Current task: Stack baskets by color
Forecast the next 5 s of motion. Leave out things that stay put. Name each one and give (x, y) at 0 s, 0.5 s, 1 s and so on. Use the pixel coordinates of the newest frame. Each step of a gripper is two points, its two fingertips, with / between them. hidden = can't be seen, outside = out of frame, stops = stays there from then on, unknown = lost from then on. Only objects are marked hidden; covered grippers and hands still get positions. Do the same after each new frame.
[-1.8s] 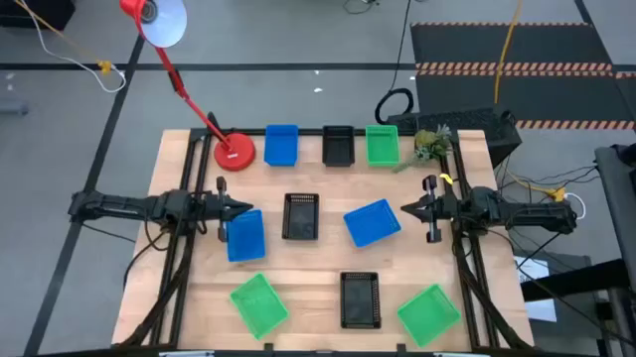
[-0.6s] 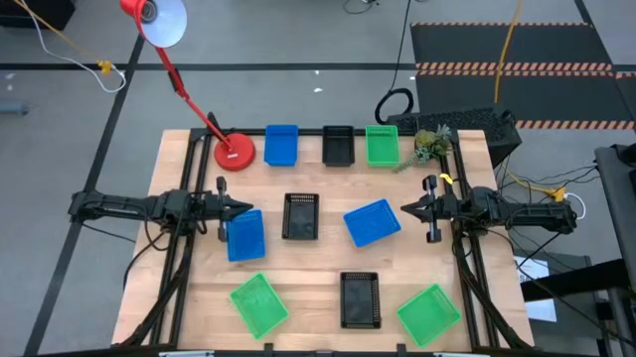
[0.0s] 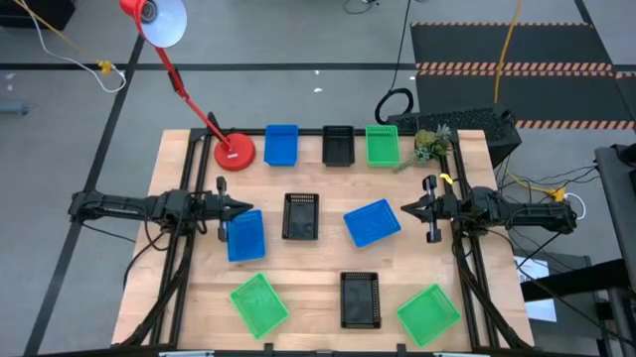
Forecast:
robot's left gripper: (253, 208)/(253, 208) (253, 208)/(253, 208) (253, 208)/(253, 208) (253, 208)/(253, 208) (253, 208)/(253, 208) (253, 207)/(253, 207) (236, 189)/(236, 189) (226, 169)/(226, 169) (260, 182)/(260, 183) (262, 177)/(262, 177) (264, 178)/(264, 179)
robot's right gripper: (403, 207)/(403, 207) (403, 207)/(403, 207) (403, 207)/(403, 207) (403, 207)/(403, 207) (403, 207)/(403, 207) (403, 207)/(403, 207) (403, 207)/(403, 207) (404, 206)/(404, 206) (422, 188)/(422, 188) (424, 165)/(424, 165) (390, 174)/(390, 174)

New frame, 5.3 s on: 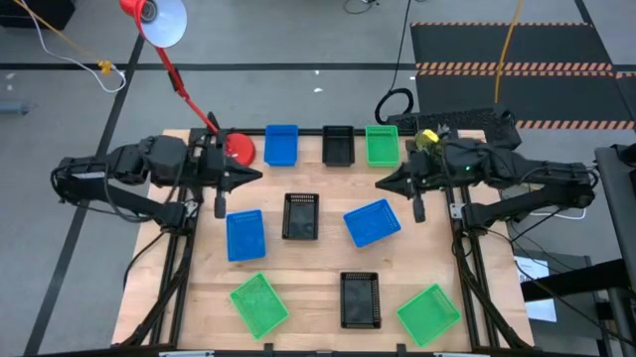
black plastic basket: (300, 216) (300, 216) (300, 216) (300, 216) (300, 216) (301, 216) (305, 213) (320, 199) (337, 171) (340, 131) (344, 127)
robot's left gripper: (264, 174)/(264, 175) (280, 187)/(280, 190) (295, 224)/(294, 236) (300, 224)/(299, 240) (301, 228)/(299, 244) (300, 236)/(299, 249) (300, 237)/(300, 238) (314, 218)/(314, 219) (327, 192)/(327, 192) (332, 153)/(332, 154) (338, 148)/(338, 148)
robot's right gripper: (375, 184)/(375, 184) (366, 196)/(366, 196) (363, 199)/(363, 199) (364, 210)/(364, 210) (365, 215)/(365, 215) (365, 215)/(365, 215) (365, 215)/(365, 215) (366, 216)/(366, 216) (391, 205)/(391, 205) (396, 200)/(396, 200) (399, 197)/(399, 197)

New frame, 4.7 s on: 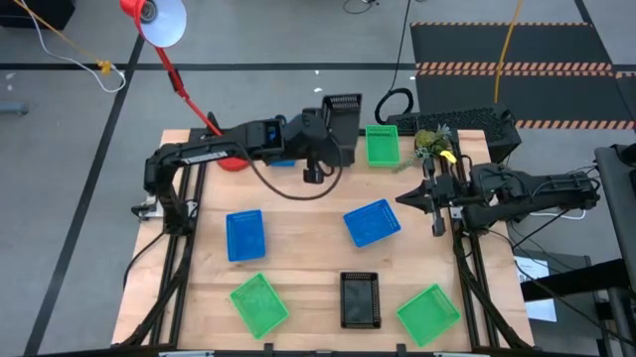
black plastic basket: (341, 120) (346, 131) (342, 135) (339, 142) stops
robot's left gripper: (333, 144)/(333, 144) (340, 149)/(340, 149) (340, 151)/(340, 151) (337, 156)/(337, 157) (335, 156)/(335, 158) (333, 151)/(333, 158) (333, 145)/(335, 159) (328, 167)/(330, 180) (312, 191)/(313, 201) (309, 204)/(309, 214) (309, 205)/(309, 215)
robot's right gripper: (397, 199)/(397, 199) (398, 195)/(398, 195) (398, 197)/(398, 197) (398, 198)/(398, 198) (398, 198)/(398, 198) (398, 198)/(398, 198) (398, 198)/(398, 198) (389, 204)/(389, 204) (374, 249)/(374, 249) (384, 301)/(384, 301) (402, 344)/(406, 338)

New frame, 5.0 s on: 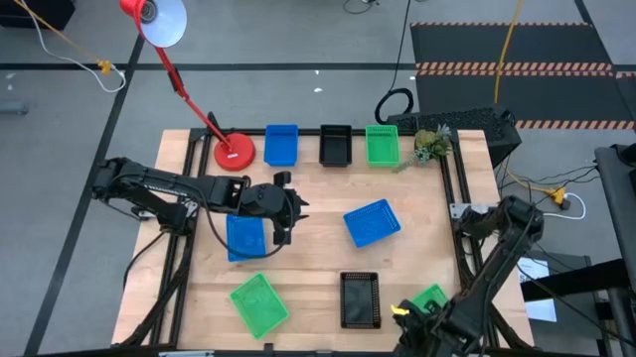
green plastic basket: (428, 315) (428, 315) (430, 312) (428, 307) (421, 288) (403, 258) (388, 207) (376, 153) (376, 120) (376, 129) (376, 138)
robot's left gripper: (309, 205)/(309, 215) (310, 204)/(310, 215) (311, 204)/(311, 214) (311, 204)/(311, 214) (311, 204)/(311, 214) (310, 204)/(309, 215) (299, 200)/(299, 210) (295, 189)/(297, 199) stops
robot's right gripper: (402, 344)/(406, 338) (404, 339)/(414, 329) (407, 331)/(413, 324) (413, 328)/(414, 327) (415, 315)/(415, 315) (407, 281)/(407, 281) (383, 234)/(383, 234) (382, 173)/(382, 172) (380, 143)/(380, 143) (380, 143)/(380, 143) (379, 157)/(379, 157)

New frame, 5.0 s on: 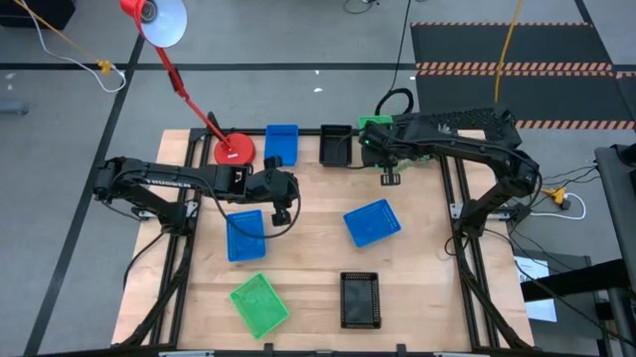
robot's left gripper: (298, 185)/(300, 195) (299, 185)/(300, 194) (299, 185)/(300, 194) (299, 185)/(301, 194) (299, 185)/(301, 194) (299, 185)/(301, 195) (297, 194)/(298, 204) (275, 225)/(276, 235) (259, 261)/(261, 276) (259, 260)/(263, 276) (252, 255)/(255, 268)
robot's right gripper: (379, 157)/(379, 157) (385, 155)/(385, 155) (384, 155)/(384, 154) (384, 156)/(384, 155) (385, 155)/(385, 151) (382, 156)/(384, 144) (380, 170)/(385, 155) (379, 205)/(383, 190) (376, 235)/(378, 219) stops

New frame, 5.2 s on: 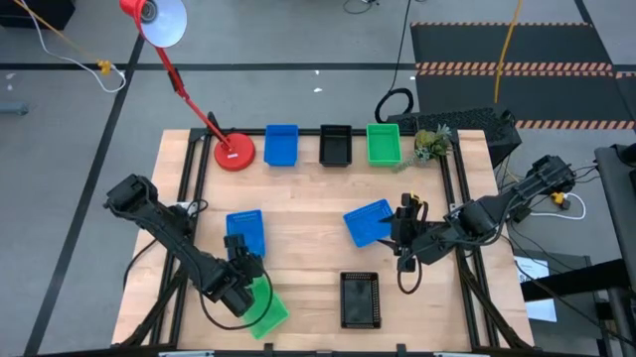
blue plastic basket: (245, 236) (248, 229) (261, 211) (278, 181) (285, 152) (284, 131) (284, 131) (285, 137) stops
robot's left gripper: (252, 254)/(253, 266) (250, 249)/(251, 251) (259, 231)/(259, 232) (277, 207)/(277, 207) (283, 176)/(283, 176) (283, 152)/(283, 152) (284, 149)/(284, 150) (285, 154)/(285, 154) stops

